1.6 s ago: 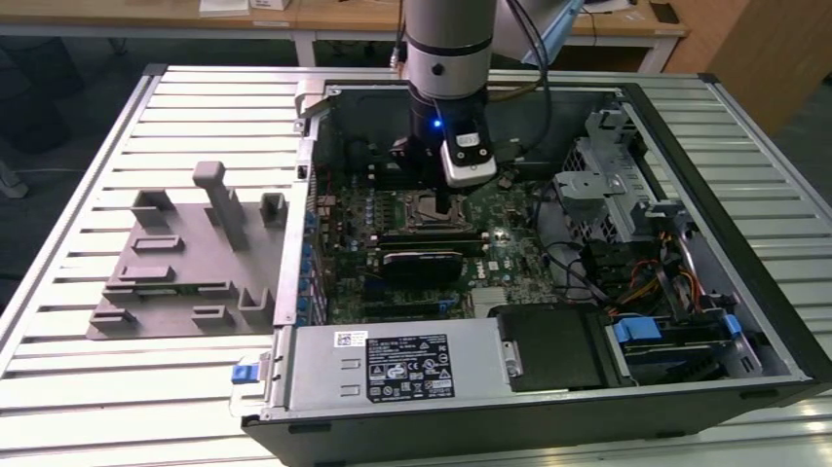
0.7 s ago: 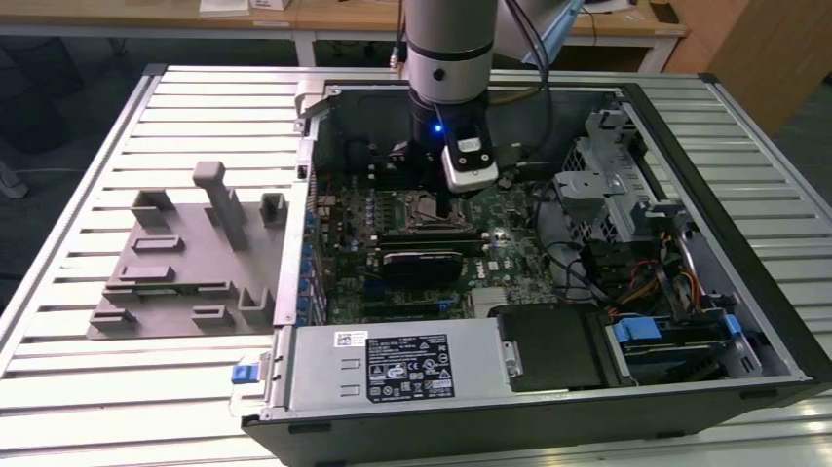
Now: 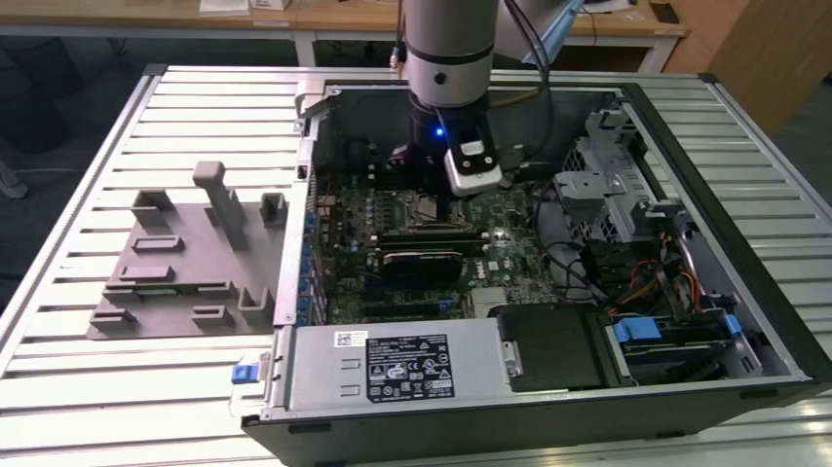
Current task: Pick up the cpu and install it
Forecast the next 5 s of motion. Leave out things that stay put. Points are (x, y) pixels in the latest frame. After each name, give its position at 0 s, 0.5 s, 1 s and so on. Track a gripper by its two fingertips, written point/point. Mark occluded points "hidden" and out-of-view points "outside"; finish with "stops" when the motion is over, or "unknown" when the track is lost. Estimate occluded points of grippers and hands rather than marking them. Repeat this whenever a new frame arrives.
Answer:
gripper: (442, 220)/(442, 220) (440, 222)/(440, 222) (435, 223)/(435, 223) (430, 225)/(430, 225) (427, 226)/(427, 226) stops

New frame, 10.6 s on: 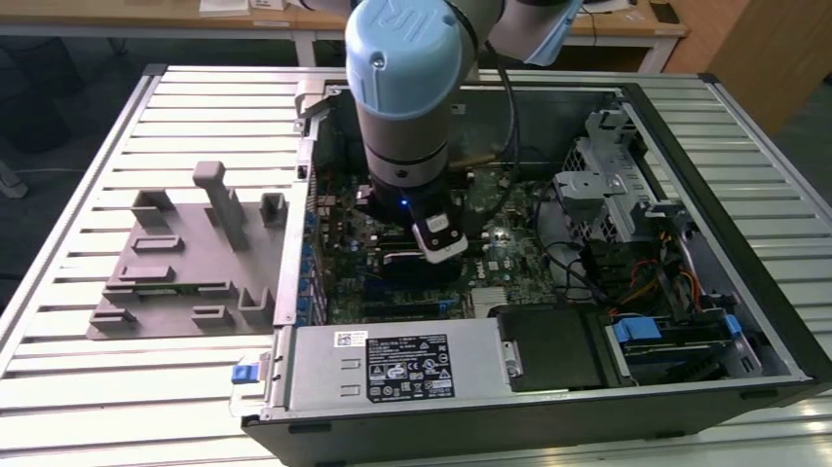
gripper: (410, 234)/(409, 234) (408, 230)/(408, 230) (406, 228)/(406, 228) (402, 228)/(402, 228) (400, 229)/(400, 229) (399, 230)/(399, 230) (399, 230)/(399, 230) (399, 225)/(399, 225) (400, 219)/(399, 219) (404, 222)/(404, 222) (408, 220)/(408, 220)

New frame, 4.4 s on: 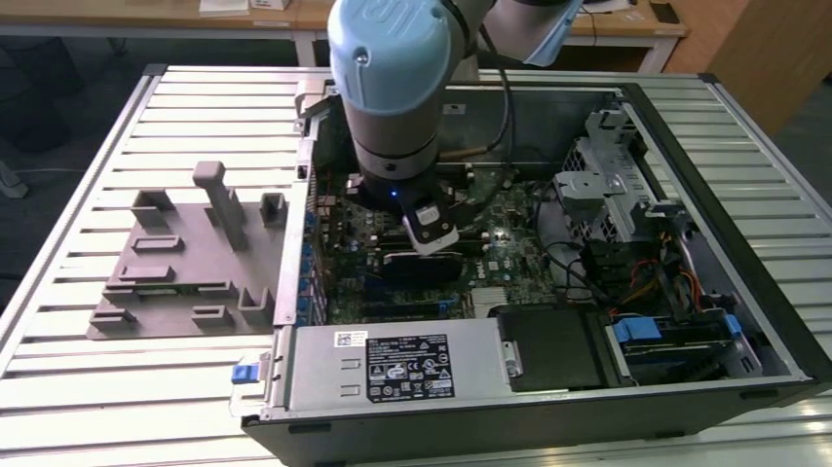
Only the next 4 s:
gripper: (403, 222)/(402, 222) (408, 221)/(408, 221) (410, 216)/(409, 216) (415, 214)/(415, 214) (422, 216)/(422, 215) (428, 215)/(428, 215) (432, 212)/(431, 212) stops

